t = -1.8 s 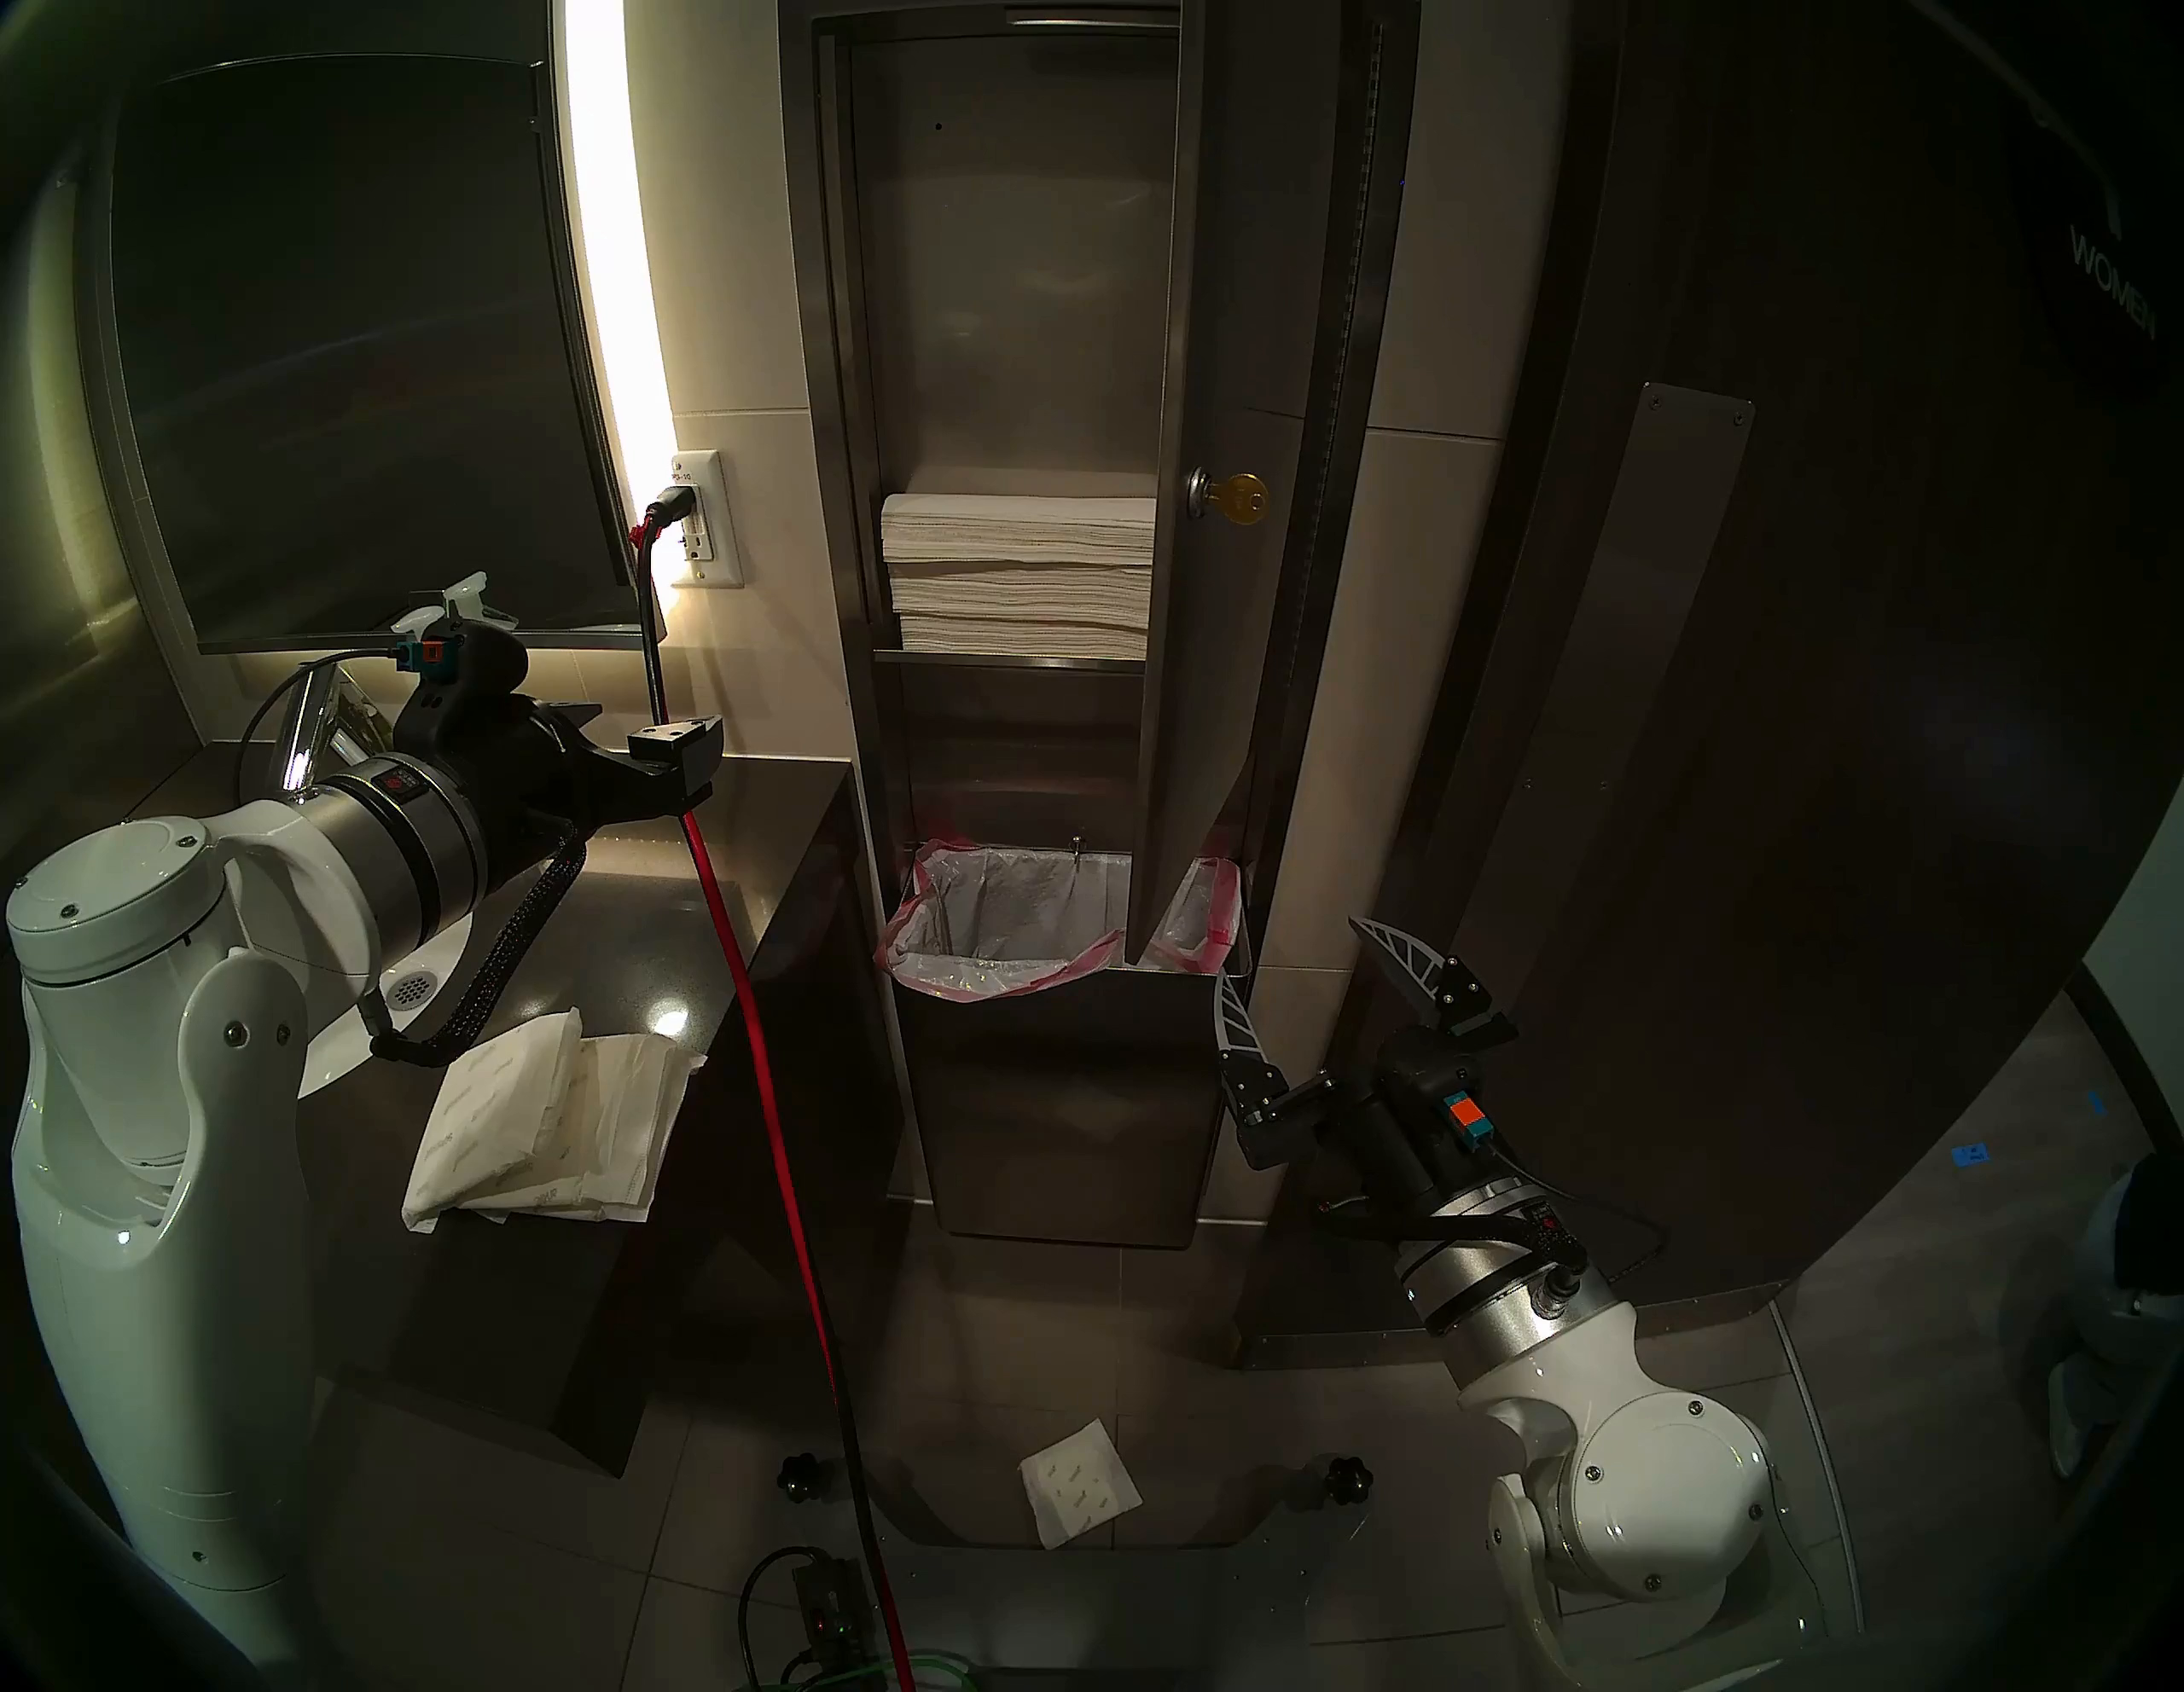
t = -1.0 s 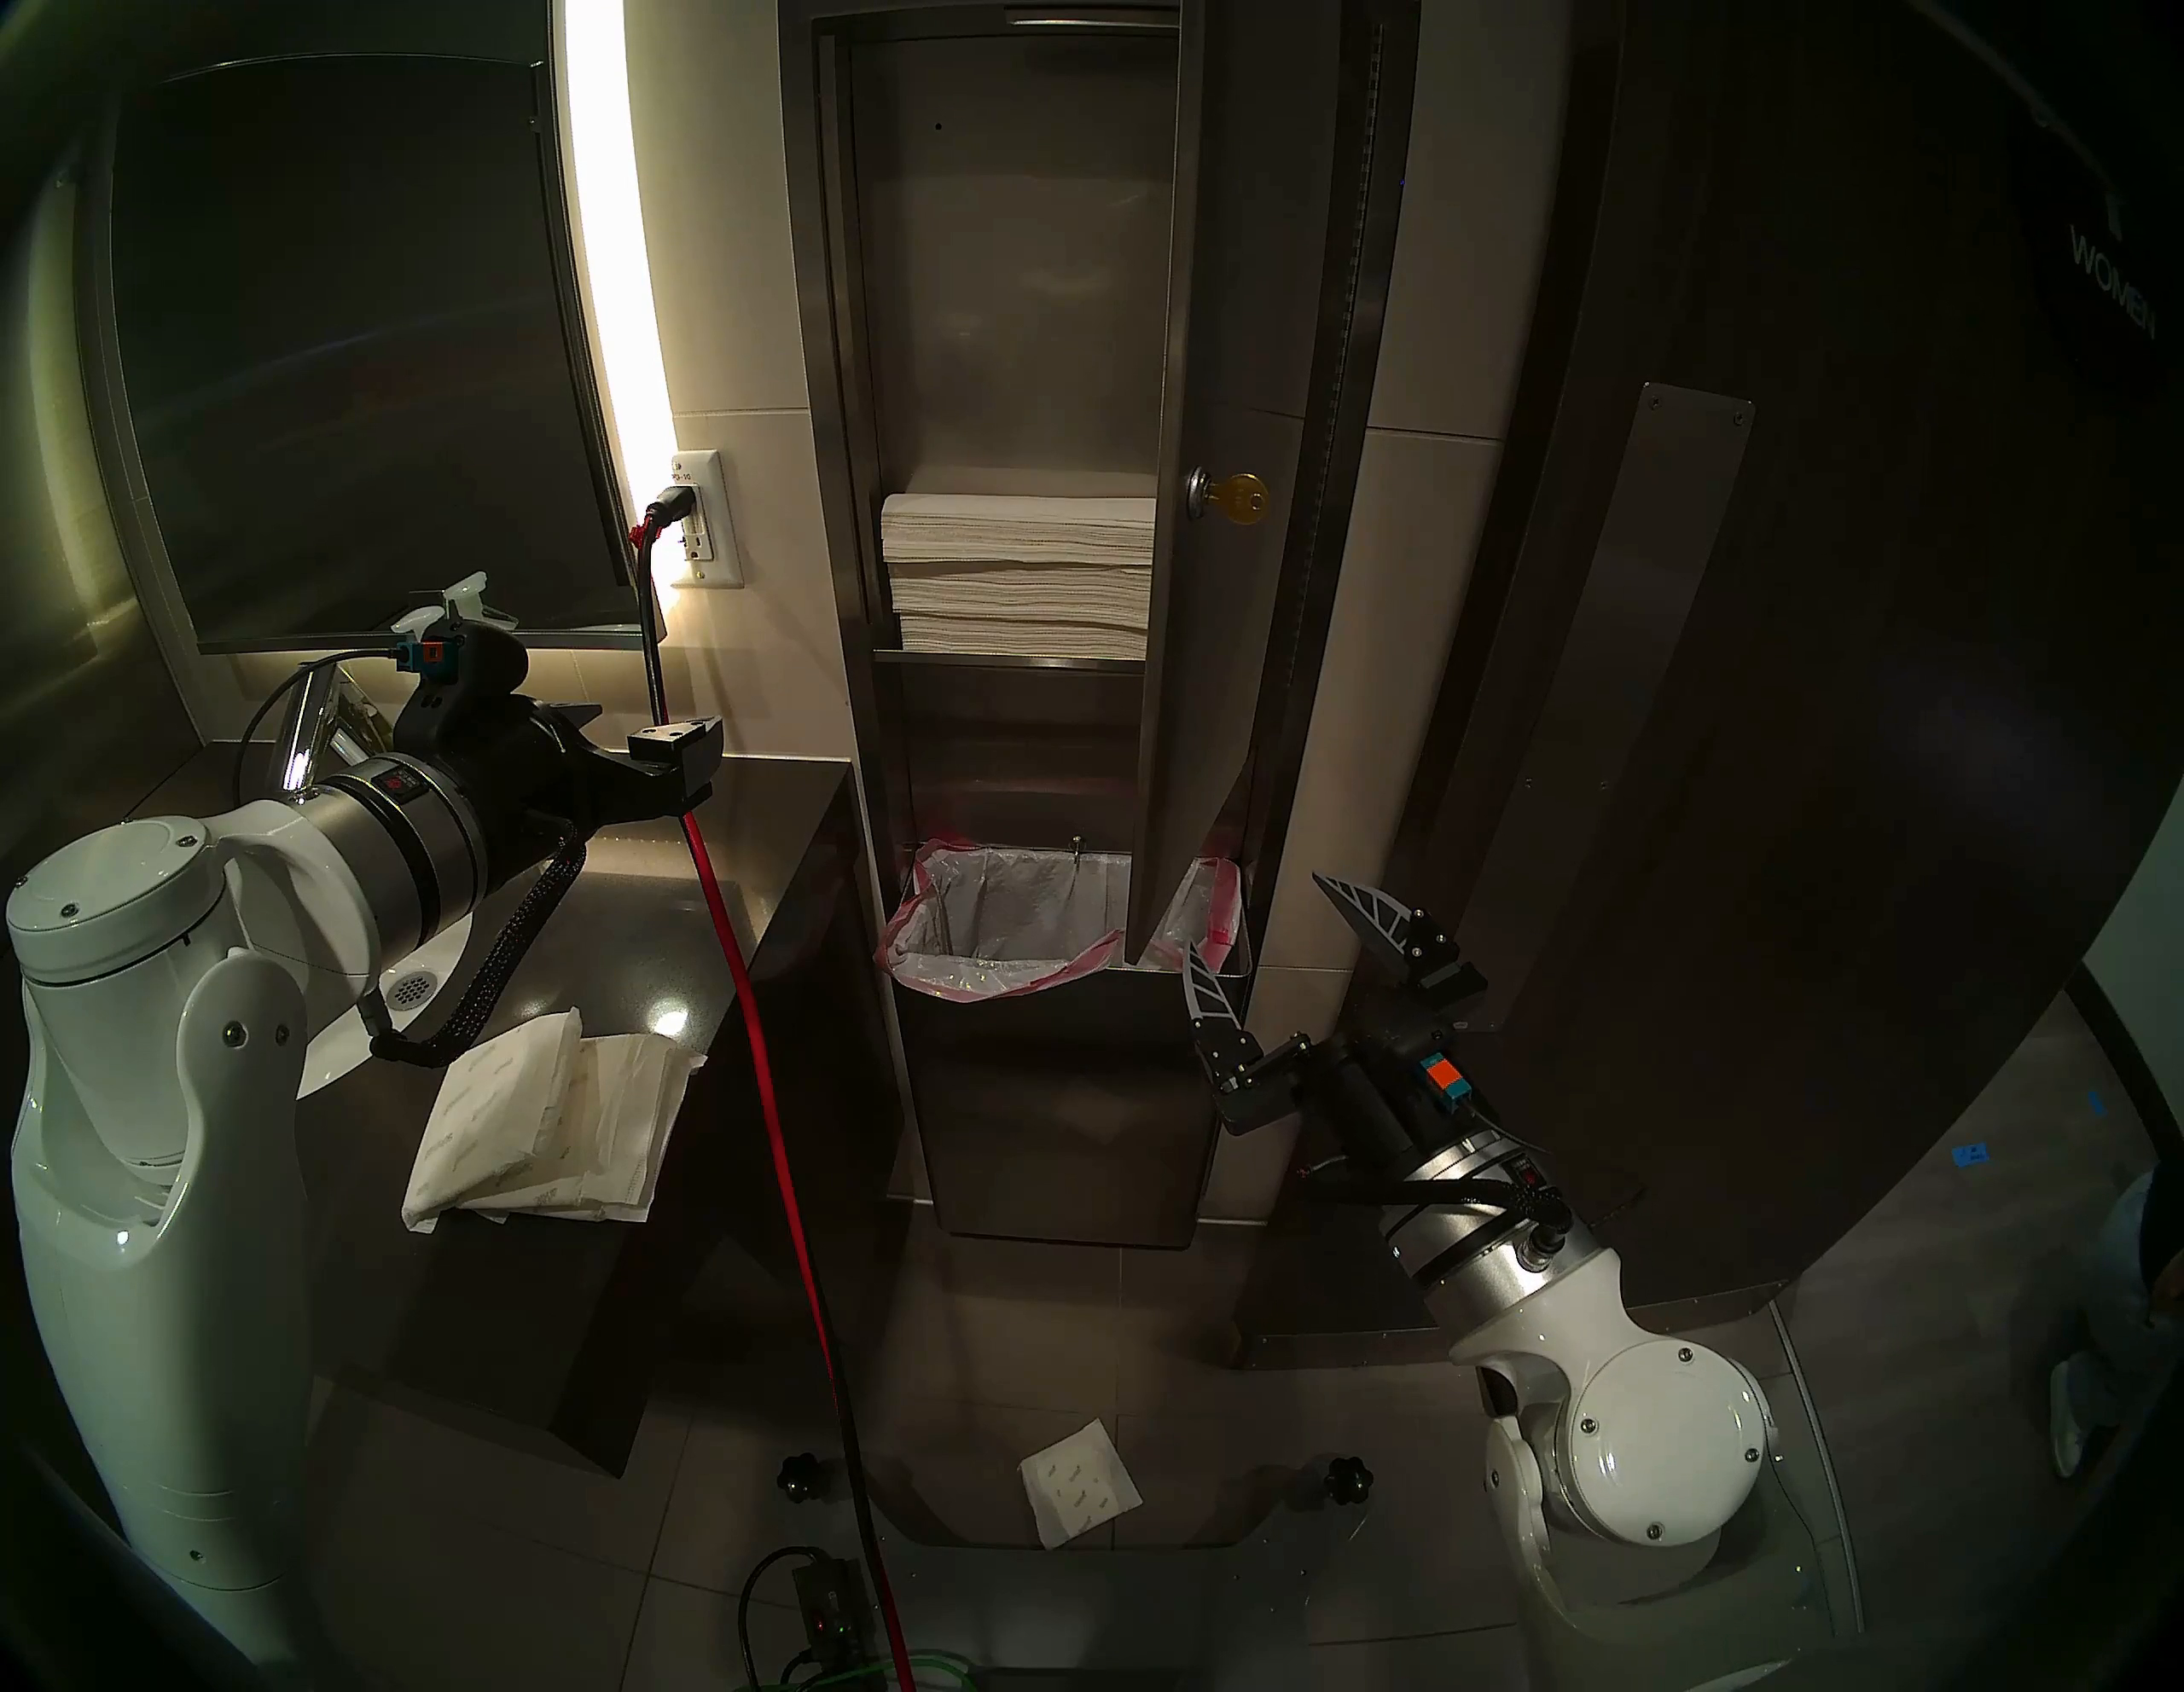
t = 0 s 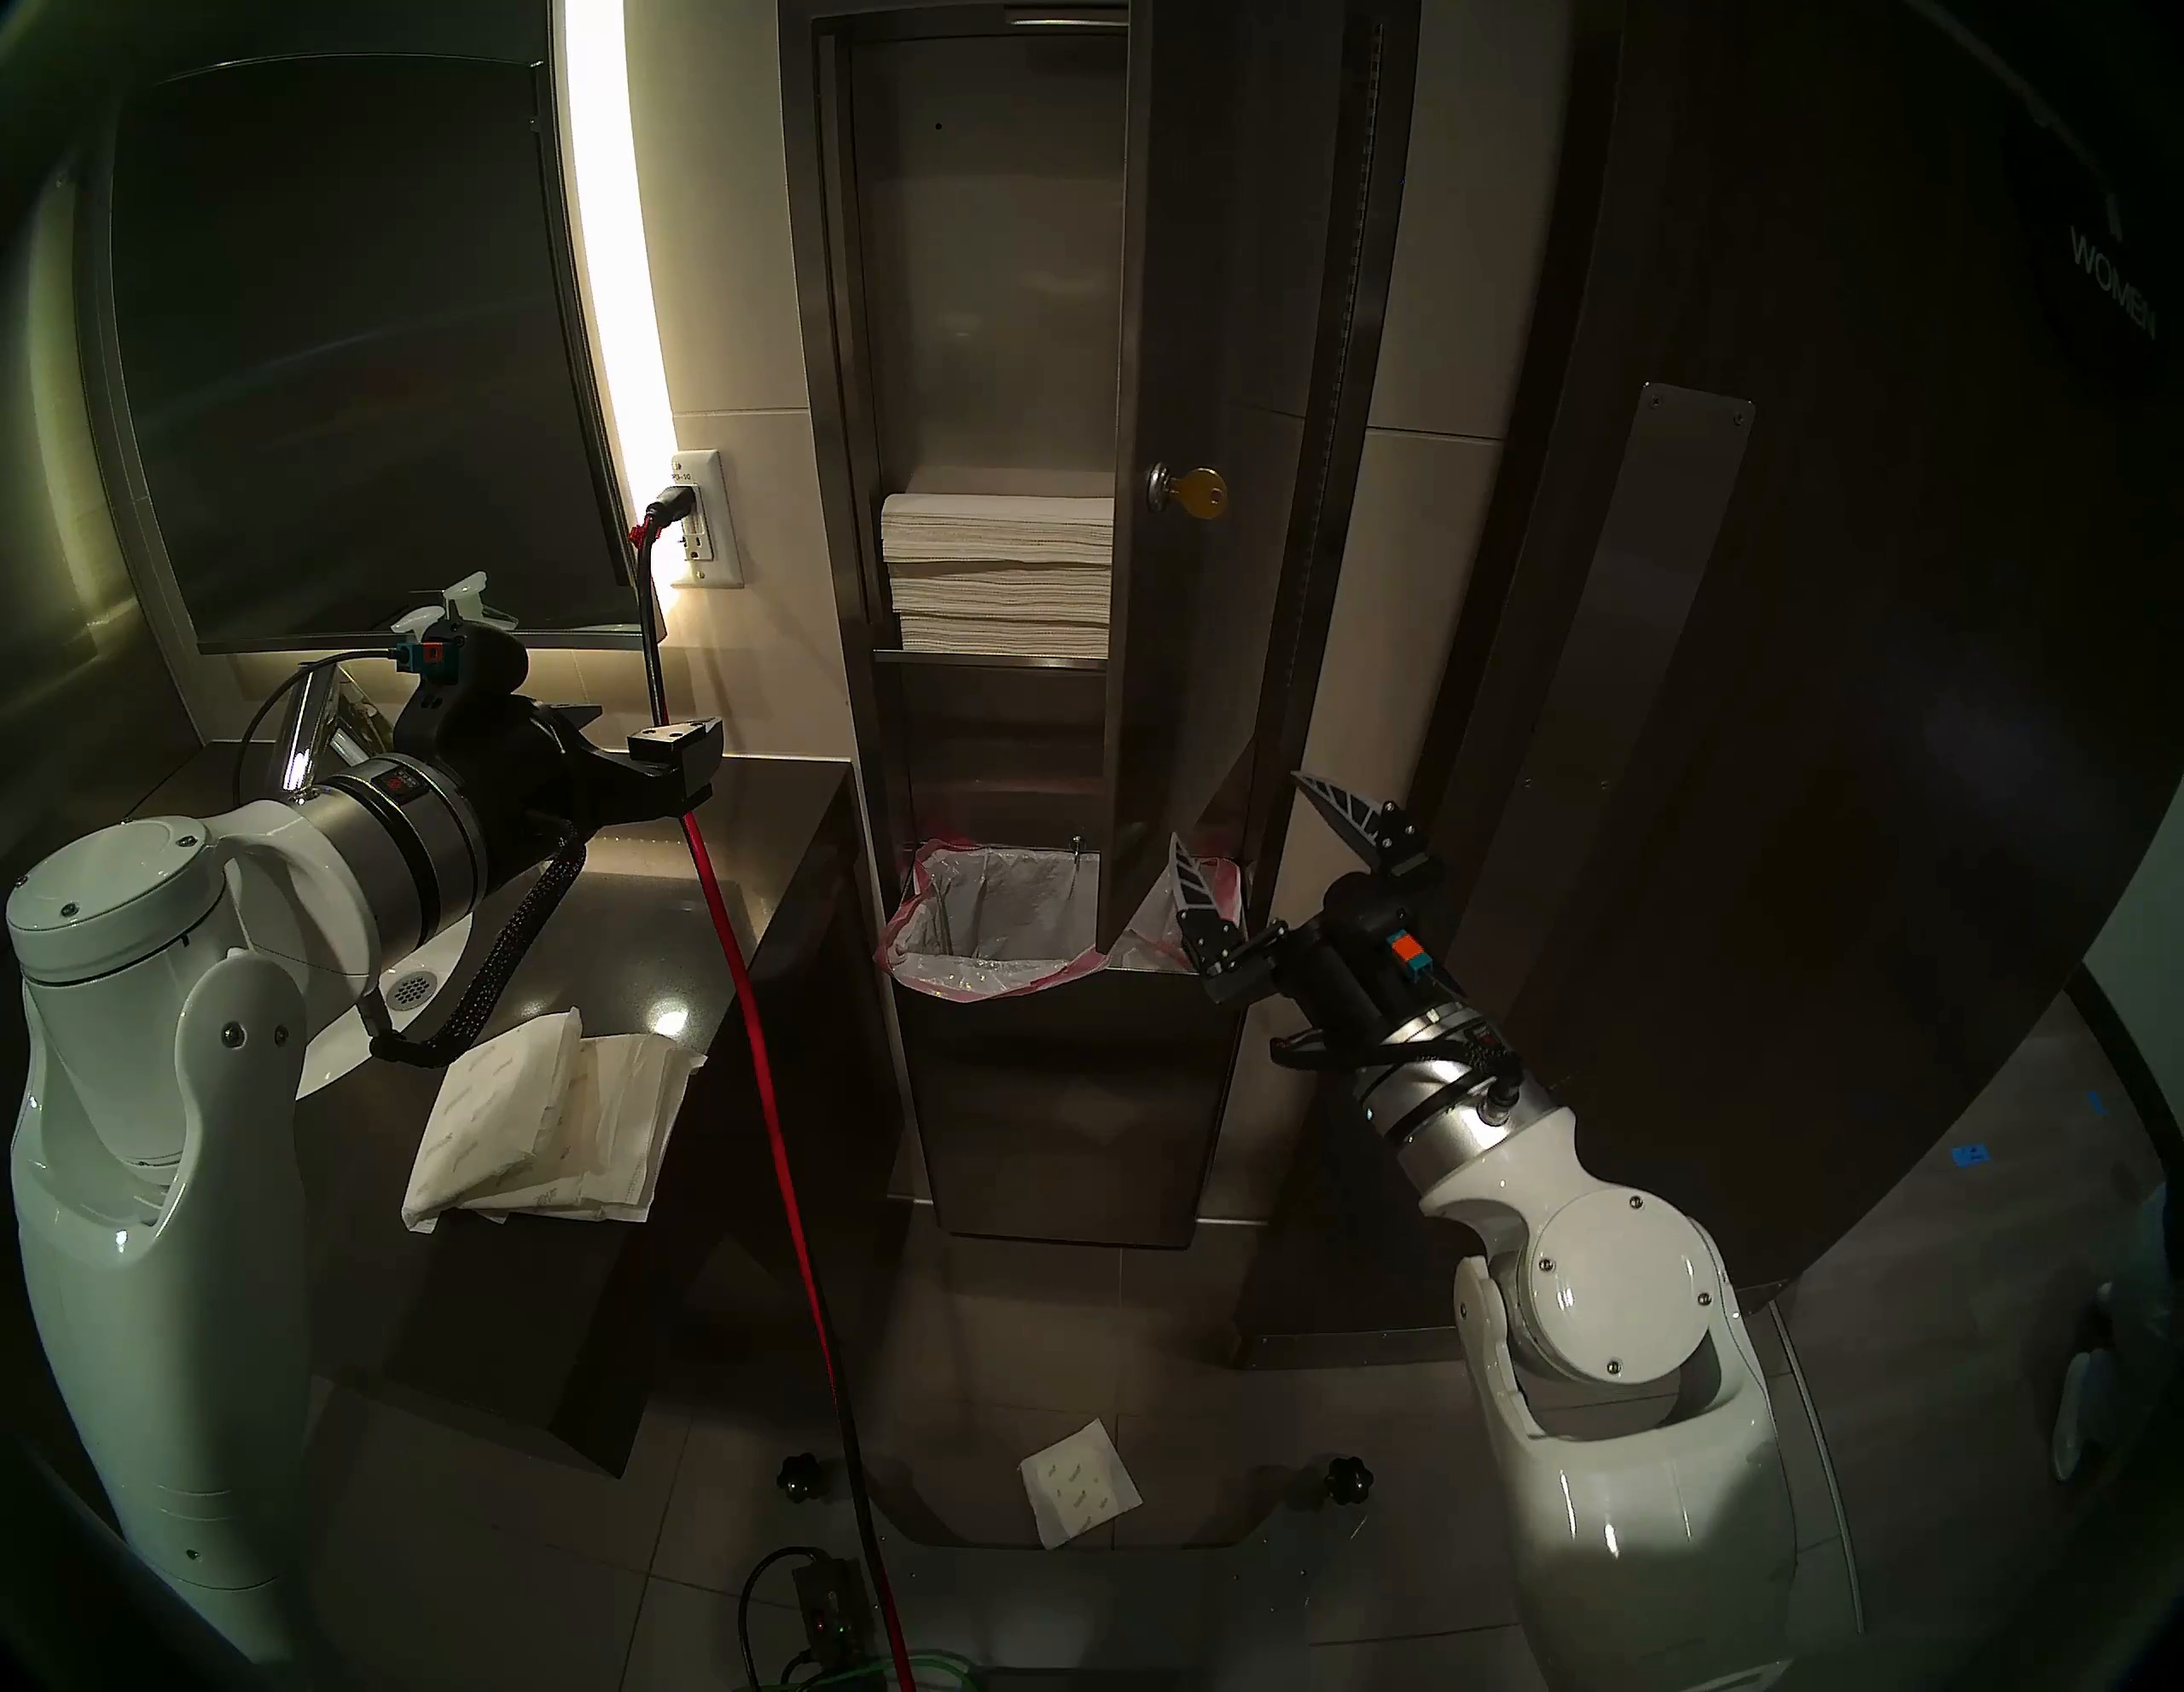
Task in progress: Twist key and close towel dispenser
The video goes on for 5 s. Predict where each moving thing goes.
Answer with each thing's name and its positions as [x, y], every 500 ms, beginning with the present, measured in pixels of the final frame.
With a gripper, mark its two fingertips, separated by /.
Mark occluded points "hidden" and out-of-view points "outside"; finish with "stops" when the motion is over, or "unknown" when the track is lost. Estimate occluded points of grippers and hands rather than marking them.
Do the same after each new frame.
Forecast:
stainless steel dispenser door: [1222, 423] [1208, 421] [1194, 420] [1162, 418] [1125, 415] [1089, 413] [1077, 408] [1073, 403] [1074, 398] stops
small brass key: [1194, 491] [1165, 488] [1135, 485] [1064, 470] [983, 451] [901, 433] [869, 418] [853, 404] [849, 392] [859, 381] [867, 375]
robot's right gripper: [1326, 830]/[1211, 891] [1345, 753]/[1231, 811] [1349, 680]/[1237, 736] [1274, 657]/[1172, 721] [1249, 597]/[1149, 661] [1211, 586]/[1113, 642] [1193, 548]/[1085, 594] [1176, 580]/[1072, 601] [1145, 550]/[1041, 572] [1157, 569]/[1061, 585] [1144, 551]/[1050, 565]

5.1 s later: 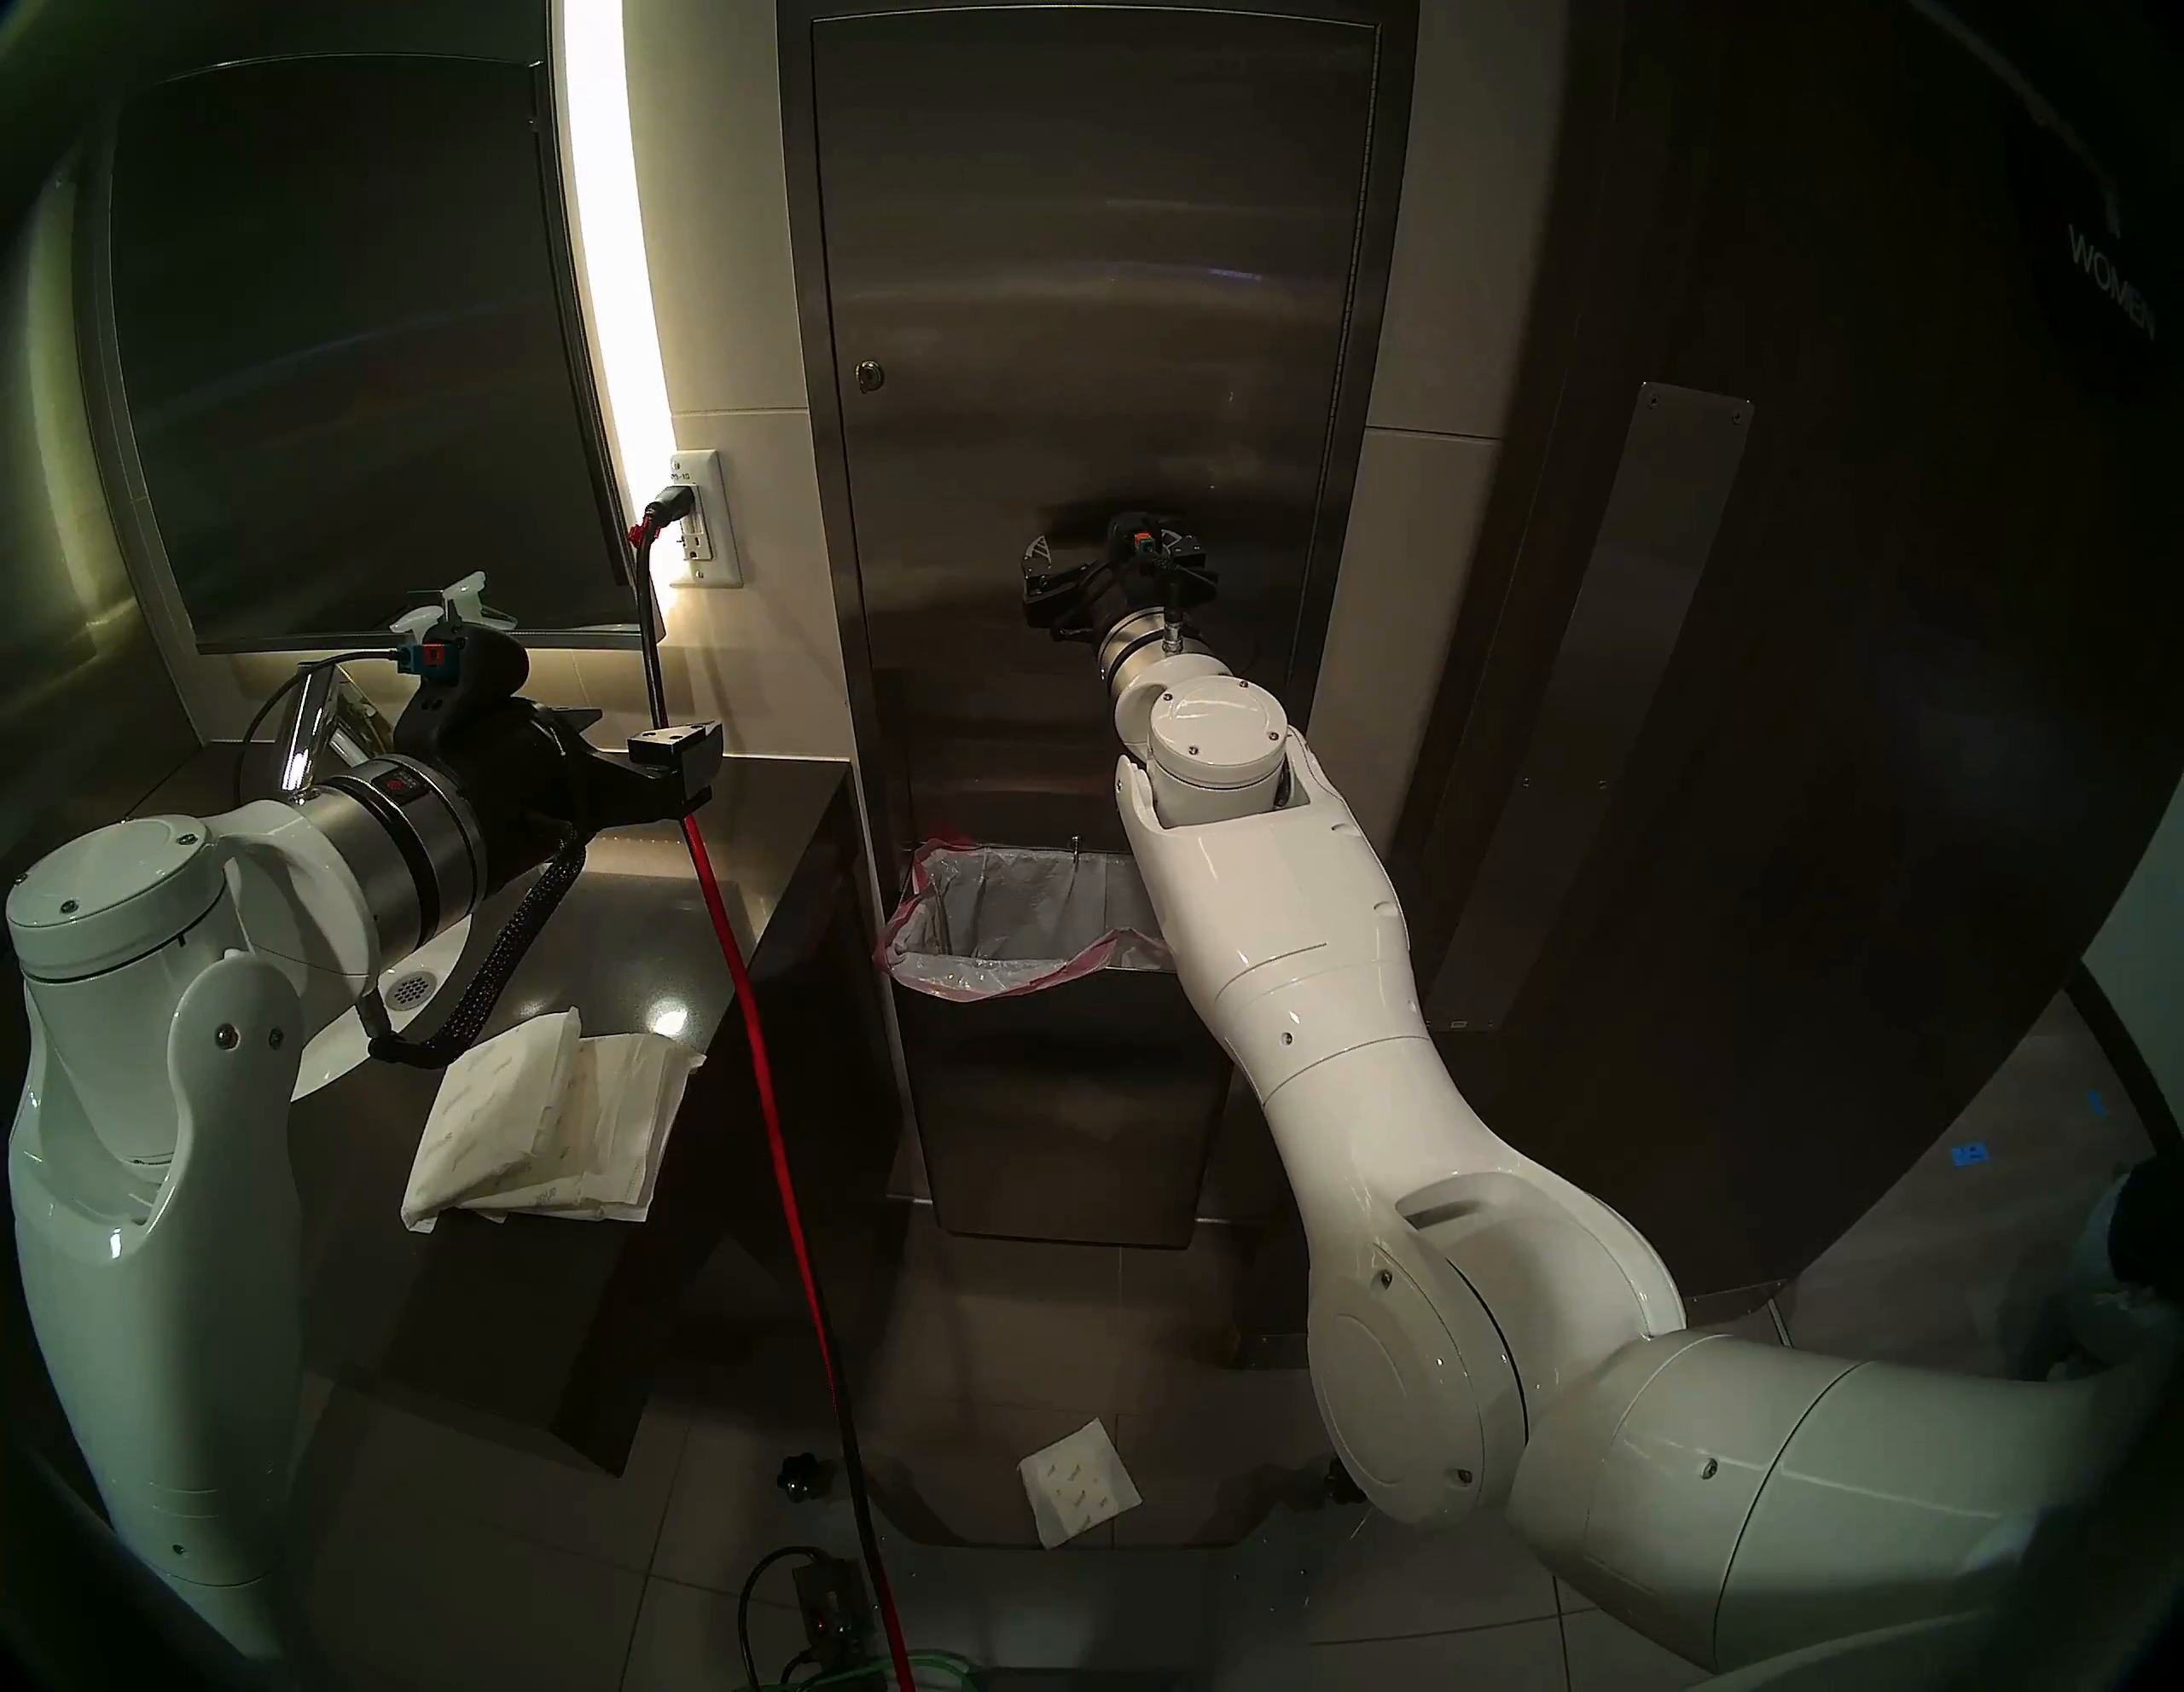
robot's right gripper: [1149, 548]/[1055, 560] [1137, 517]/[1040, 535] [1157, 513]/[1055, 541] [1182, 558]/[1076, 594] [1232, 625]/[1120, 666] [1308, 691]/[1191, 727] [1344, 793]/[1221, 813] [1370, 880]/[1237, 897] [1390, 919]/[1254, 936] stops

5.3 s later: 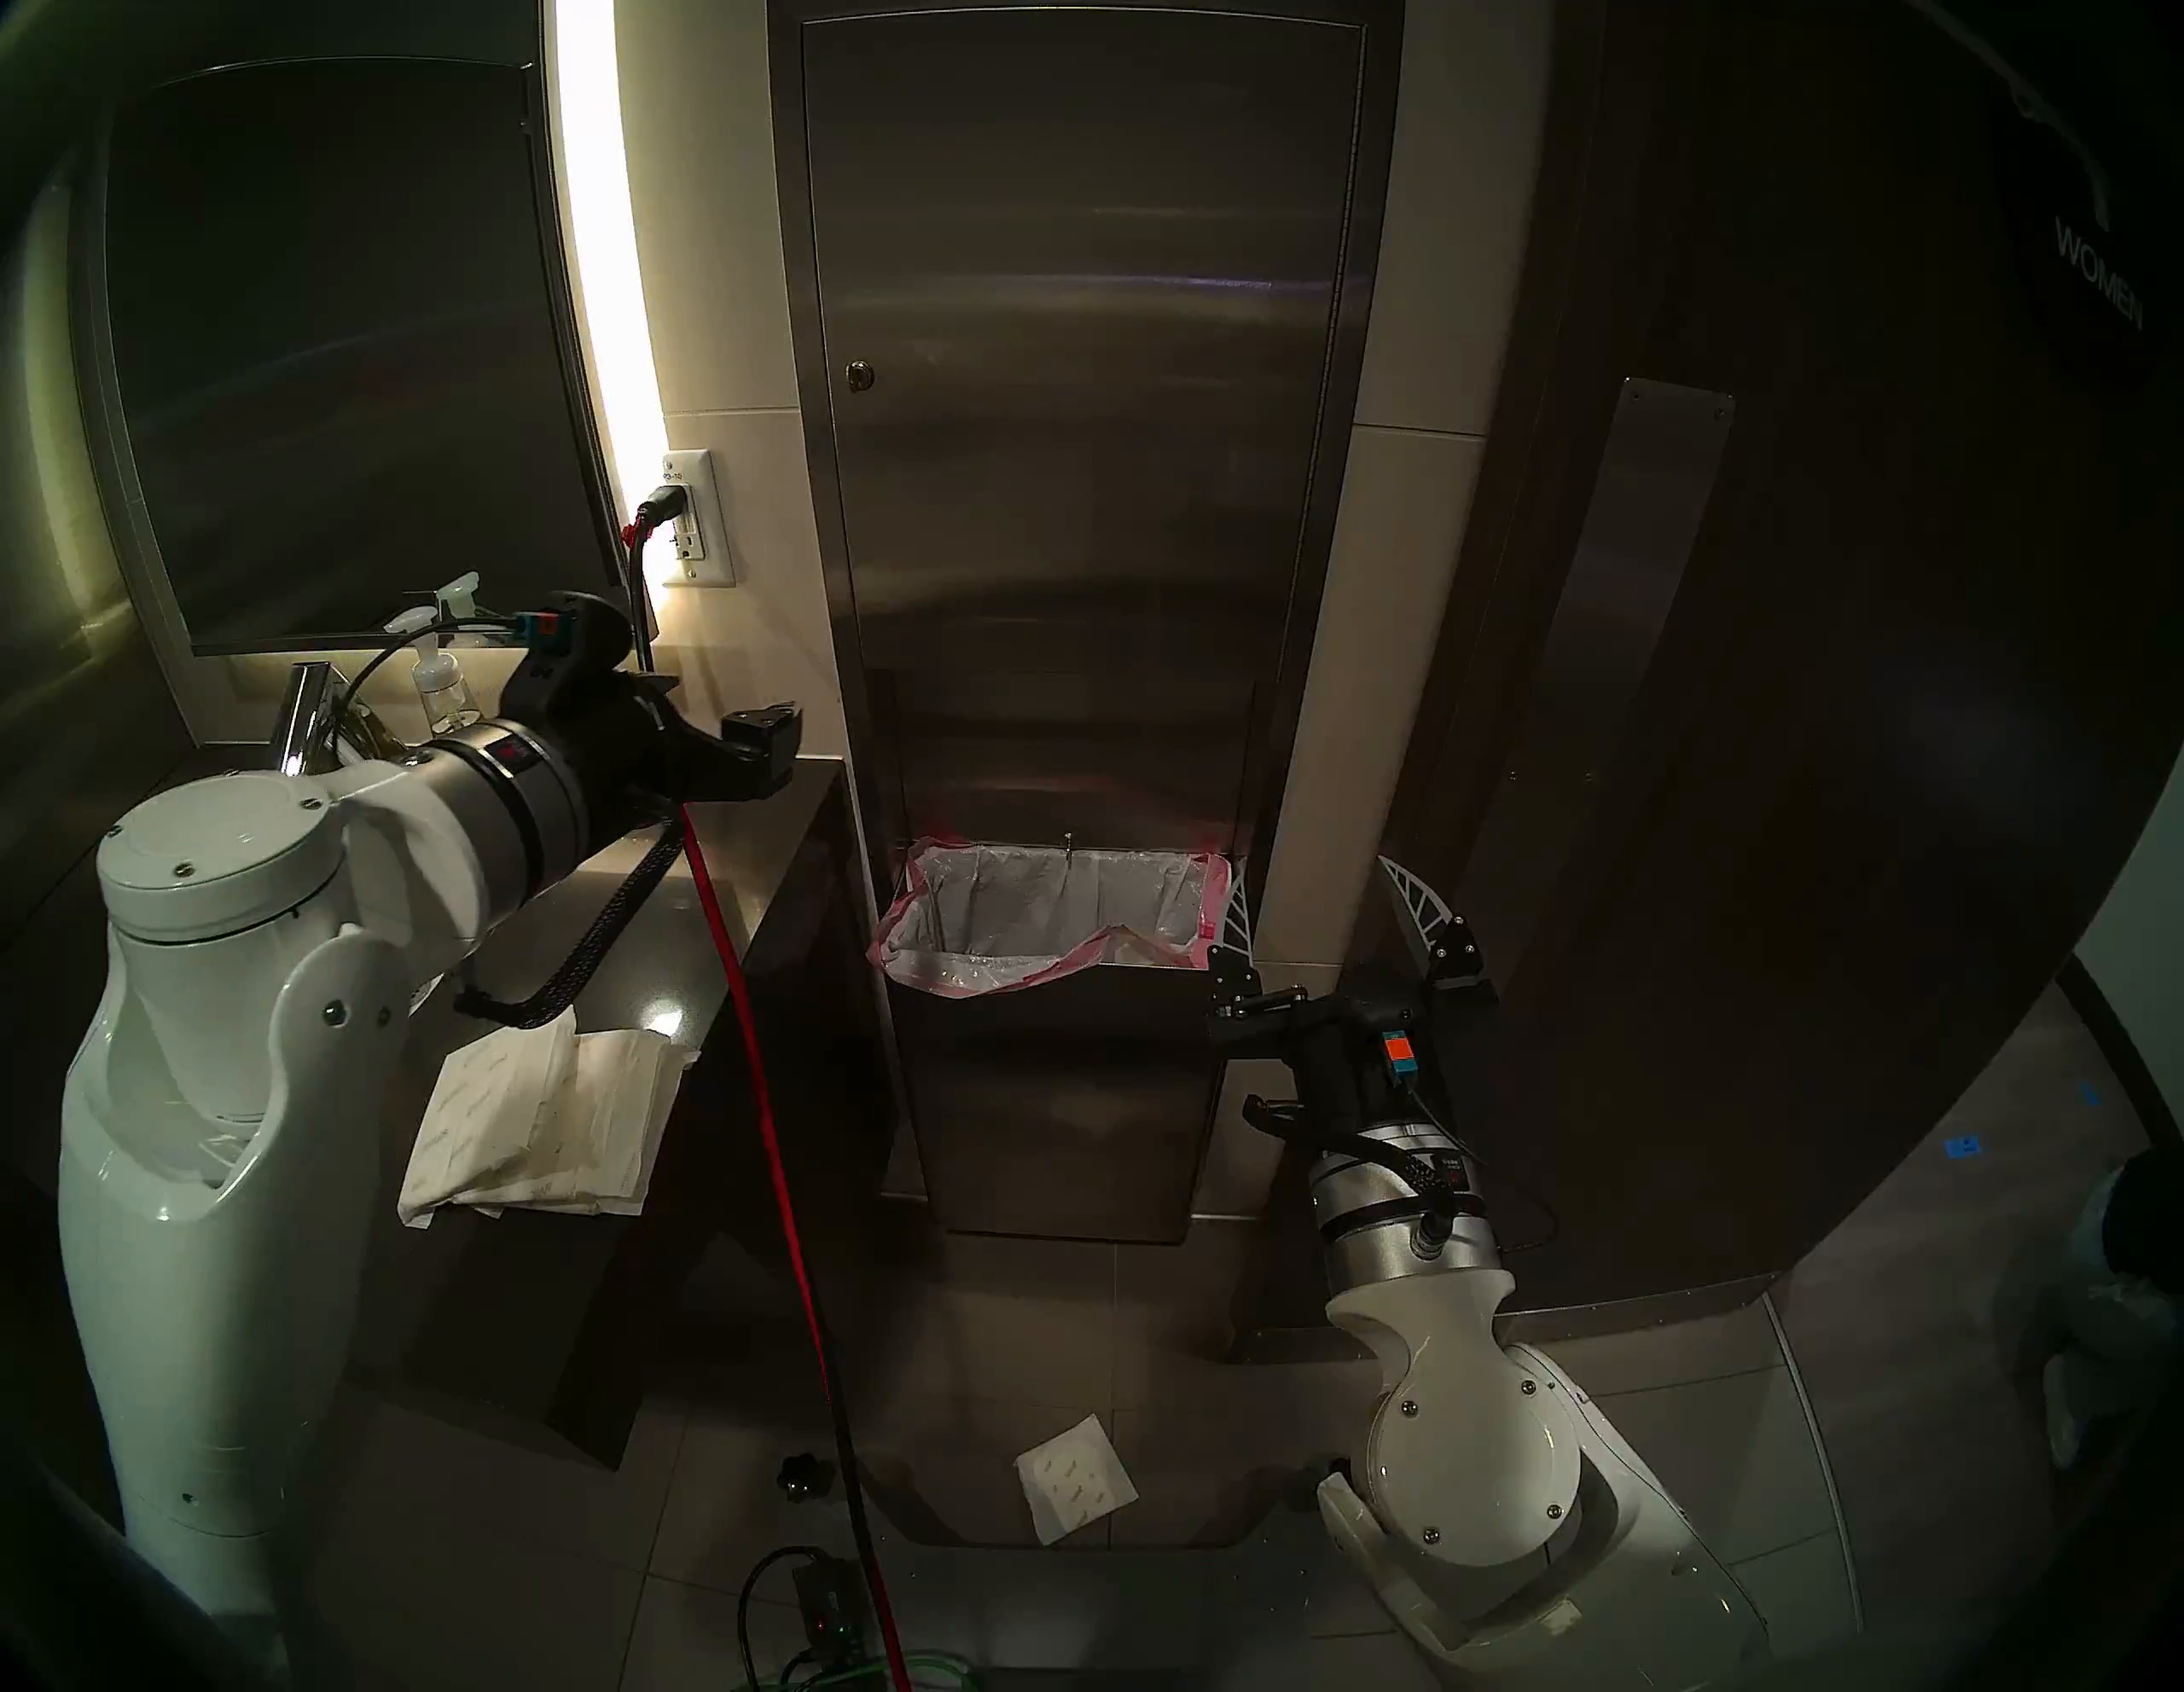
robot's left gripper: [639, 692]/[761, 719] [694, 635]/[815, 661] [632, 540]/[751, 536] [629, 465]/[751, 466] [703, 439]/[822, 455] [739, 402]/[855, 425] [753, 367]/[863, 383] [781, 359]/[886, 368] [791, 353]/[893, 361] [793, 367]/[894, 375] [830, 392]/[866, 396]

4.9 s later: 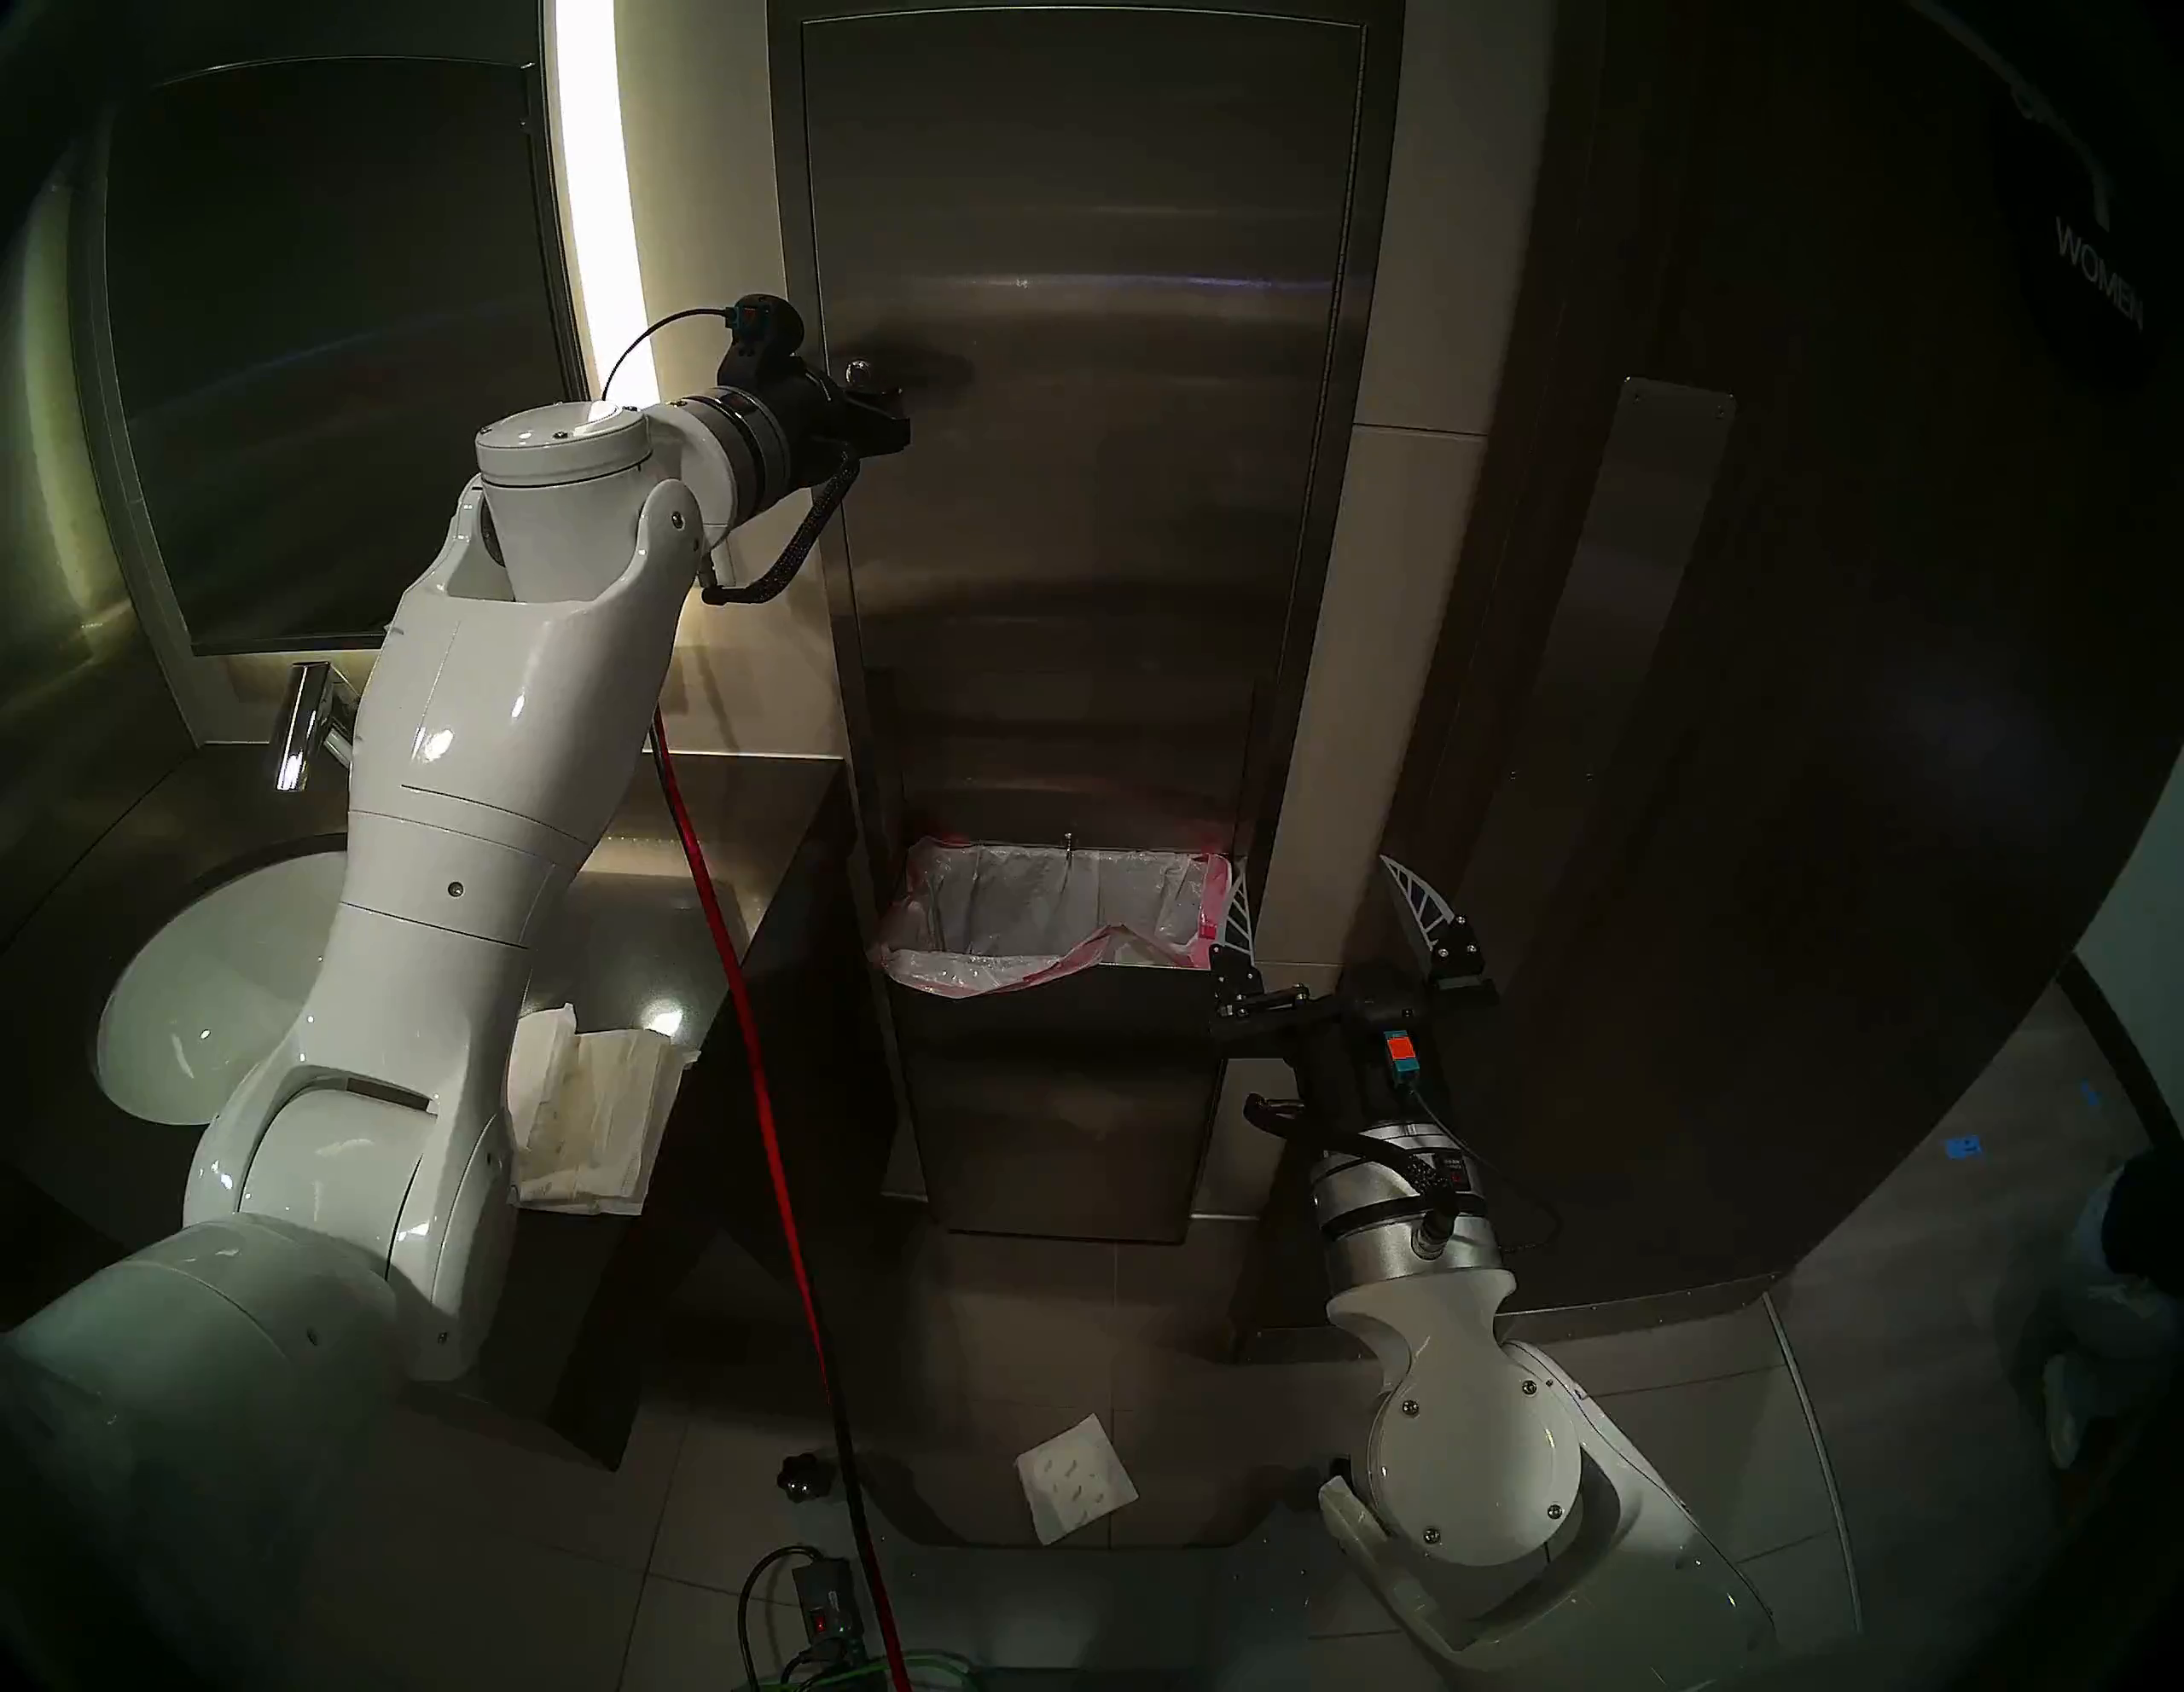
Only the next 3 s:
robot's left gripper: [815, 390]/[868, 395] [814, 385]/[891, 395] [802, 380]/[889, 393] [780, 423]/[883, 446] [711, 442]/[821, 466] [690, 562]/[803, 571] [676, 635]/[786, 630]

